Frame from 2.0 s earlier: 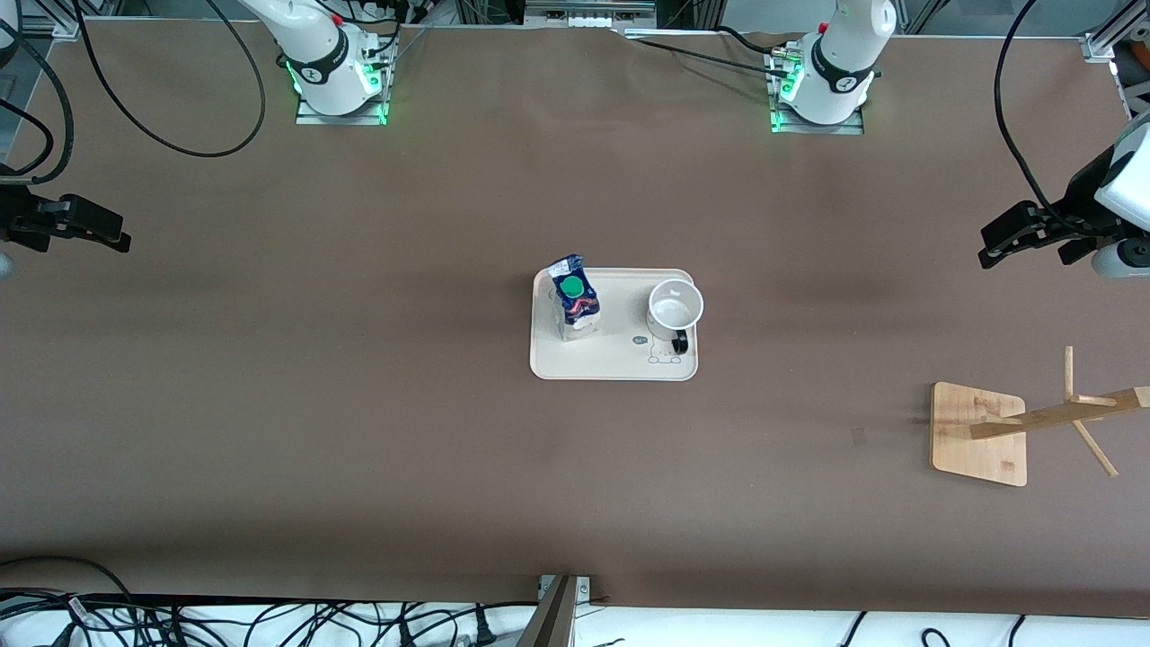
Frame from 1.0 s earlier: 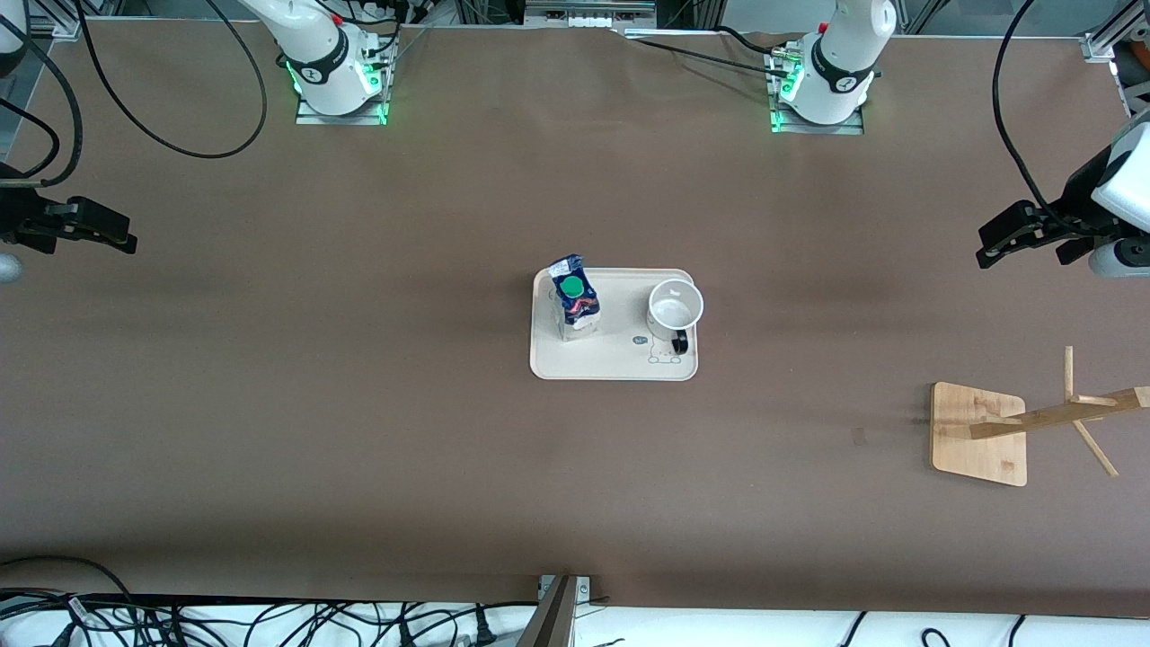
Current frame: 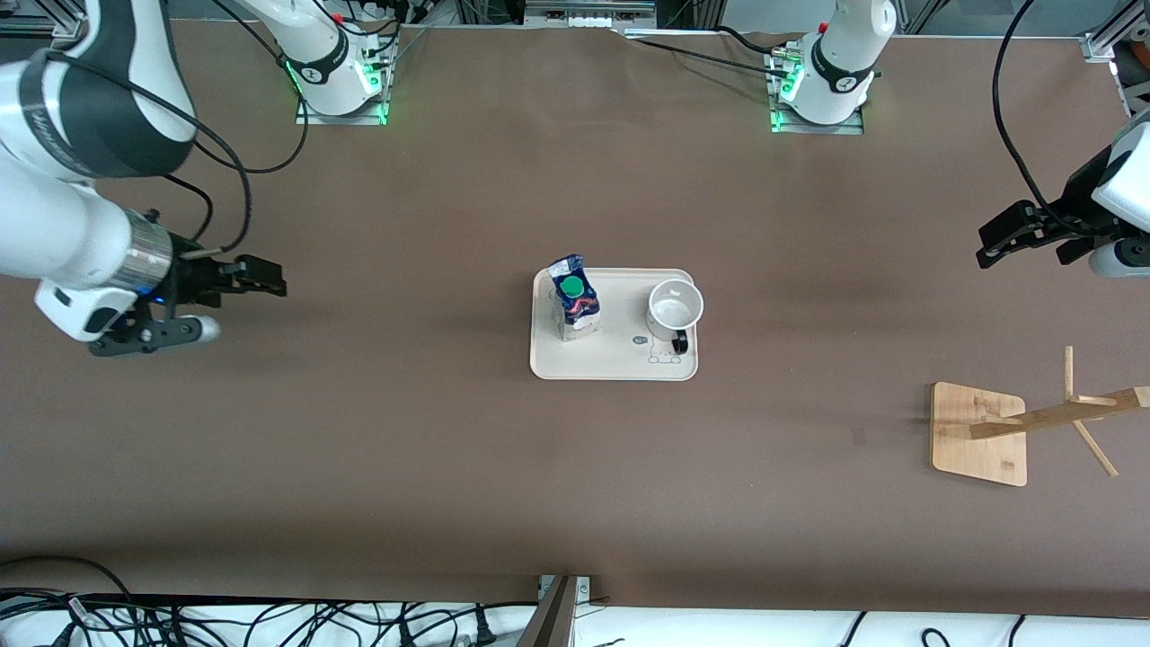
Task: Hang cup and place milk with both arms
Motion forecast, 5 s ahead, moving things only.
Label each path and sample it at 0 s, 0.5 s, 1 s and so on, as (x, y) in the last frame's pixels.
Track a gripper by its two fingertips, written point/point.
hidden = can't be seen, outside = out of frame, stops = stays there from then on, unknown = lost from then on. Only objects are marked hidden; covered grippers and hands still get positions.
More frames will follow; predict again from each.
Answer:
robot's right gripper: (218, 300)/(279, 290) (302, 309)/(355, 301) (425, 309)/(480, 310) (484, 292)/(539, 288) (538, 297)/(591, 297) (539, 297)/(593, 297) (552, 288)/(605, 285) (554, 288)/(606, 282) (543, 298)/(596, 291) stops

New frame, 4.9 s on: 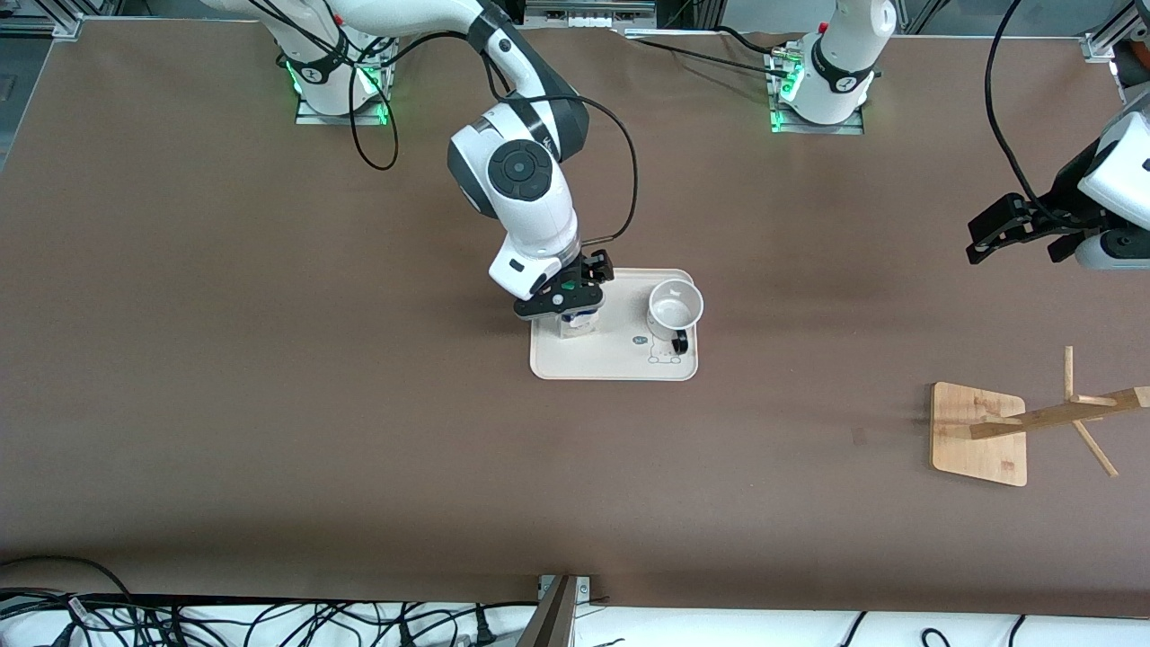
blue and white milk carton: (575, 297) (574, 298) (572, 298) (564, 300) (508, 304) (402, 310) (297, 315) (244, 315) (260, 328) (284, 343) (299, 347)
robot's left gripper: (973, 257)/(1049, 255) (973, 257)/(1048, 255) (973, 257)/(1048, 255) (973, 257)/(1048, 255) (973, 257)/(1048, 255) (973, 257)/(1048, 255) (953, 262)/(1024, 263) (897, 301)/(961, 305) (788, 300)/(848, 309) (688, 310)/(743, 312) (637, 306)/(688, 309)
robot's right gripper: (543, 297)/(595, 289) (543, 298)/(593, 288) (556, 298)/(579, 294) (556, 299)/(579, 294) (493, 292)/(520, 287) (334, 290)/(365, 287) (233, 300)/(264, 299) (209, 308)/(238, 307) (232, 325)/(258, 325) (261, 340)/(286, 340) (275, 345)/(299, 344)

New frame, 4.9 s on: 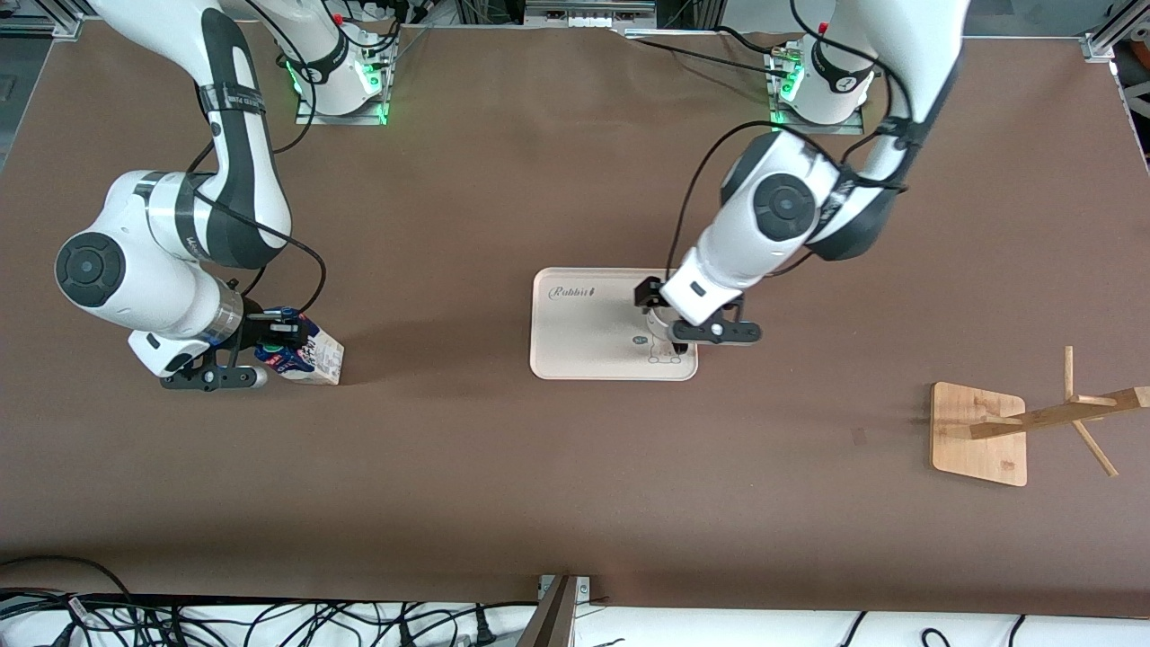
white smiley cup with black handle: (676, 311) (676, 311) (676, 311) (672, 313) (813, 332) (944, 351) (996, 358) (1018, 366) (1034, 369) (1049, 371) (1062, 408)
robot's left gripper: (646, 308)/(697, 310) (617, 297)/(665, 298) (628, 299)/(657, 300) (648, 307)/(652, 307) (783, 339)/(787, 339) (926, 332)/(931, 332) (979, 337)/(984, 338) (1002, 343)/(1008, 344) (1009, 349)/(1014, 350) (1030, 349)/(1036, 350) (1034, 348)/(1054, 352)
robot's right gripper: (274, 344)/(298, 344) (285, 345)/(314, 344) (270, 344)/(322, 342) (202, 313)/(259, 310) (170, 309)/(229, 307) (144, 320)/(208, 317) (150, 322)/(213, 320) (155, 320)/(217, 318) (153, 321)/(216, 319) (105, 318)/(168, 319) (54, 305)/(130, 301)

